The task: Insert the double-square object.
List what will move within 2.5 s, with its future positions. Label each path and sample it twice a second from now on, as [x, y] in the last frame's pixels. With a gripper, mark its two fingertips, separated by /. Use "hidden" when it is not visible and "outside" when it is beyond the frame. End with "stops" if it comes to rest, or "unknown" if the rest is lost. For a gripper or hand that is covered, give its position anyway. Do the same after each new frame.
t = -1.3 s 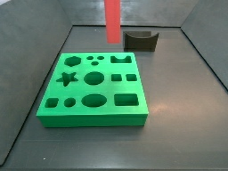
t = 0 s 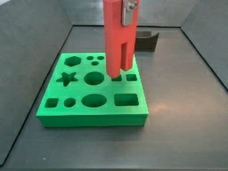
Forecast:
red double-square peg: [120, 34] [125, 42] [128, 46] [128, 49] [125, 60] [123, 69]
green shape board: [94, 87] [94, 87] [94, 87] [94, 87] [92, 88] [89, 92]
gripper: [127, 23]/[114, 18] [127, 34]/[119, 27] [132, 39]/[128, 32] [129, 39]/[128, 32] [125, 53]/[123, 45] [123, 62]/[123, 54]

